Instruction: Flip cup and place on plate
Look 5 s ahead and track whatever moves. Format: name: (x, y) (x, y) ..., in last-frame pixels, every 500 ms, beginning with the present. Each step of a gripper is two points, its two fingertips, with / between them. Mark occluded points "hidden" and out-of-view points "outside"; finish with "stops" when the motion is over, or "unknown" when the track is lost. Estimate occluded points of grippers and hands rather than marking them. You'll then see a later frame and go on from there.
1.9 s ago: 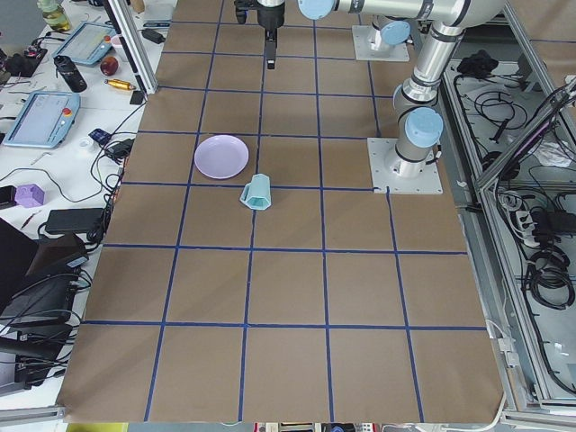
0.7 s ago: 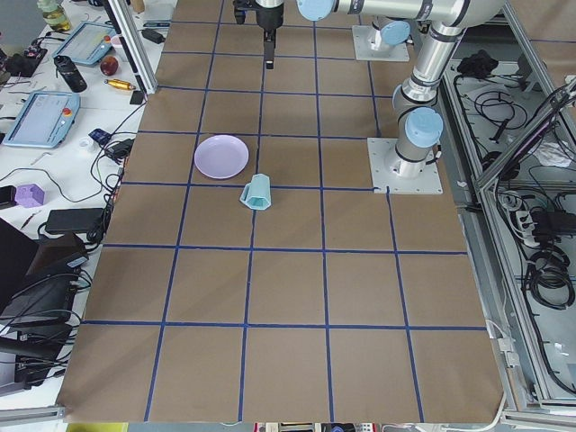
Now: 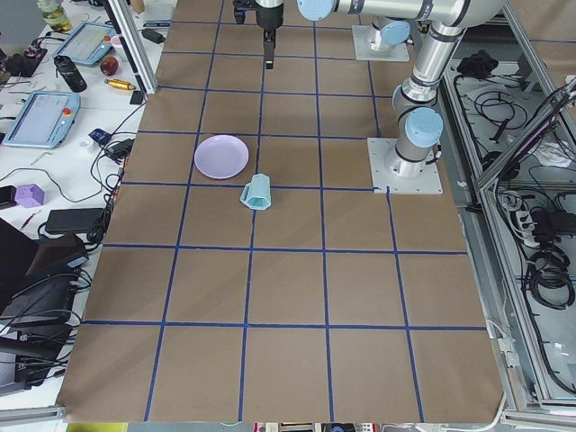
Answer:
robot's left gripper: (269, 69)/(270, 51) (268, 81)/(269, 62) (269, 110)/(269, 89) (266, 144)/(268, 120) (259, 172)/(263, 146) (255, 192)/(257, 165) (257, 208)/(258, 182) (259, 205)/(259, 181) (261, 197)/(261, 174) (262, 195)/(262, 178) (262, 188)/(262, 185)

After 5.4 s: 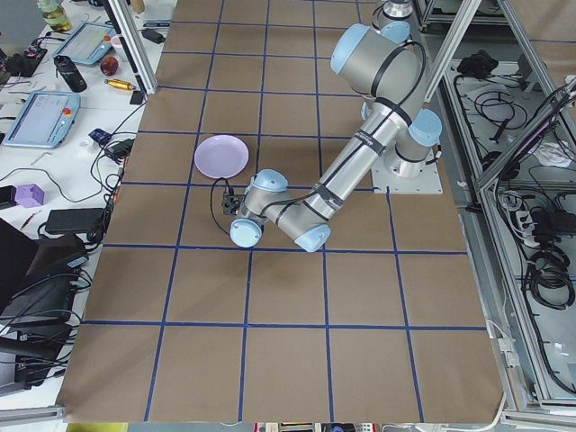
light teal faceted cup: hidden hidden (247, 150) (240, 135) (232, 130) (223, 136) (216, 142) (217, 144) stops
robot's left gripper: (263, 185)/(263, 182) (261, 173)/(261, 170) (252, 143)/(252, 140) (248, 119)/(249, 116) (241, 122)/(241, 120) (231, 126)/(232, 125) (227, 135)/(228, 134) (228, 140)/(229, 138) (224, 140)/(235, 131) (228, 115)/(243, 102) (249, 84)/(257, 68)

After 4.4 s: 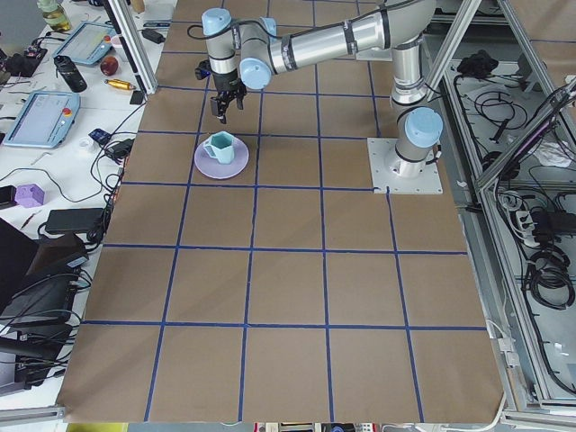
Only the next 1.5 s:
robot's left gripper: (225, 122)/(241, 109) (243, 90)/(253, 75) (271, 69)/(272, 51) (281, 69)/(279, 52)

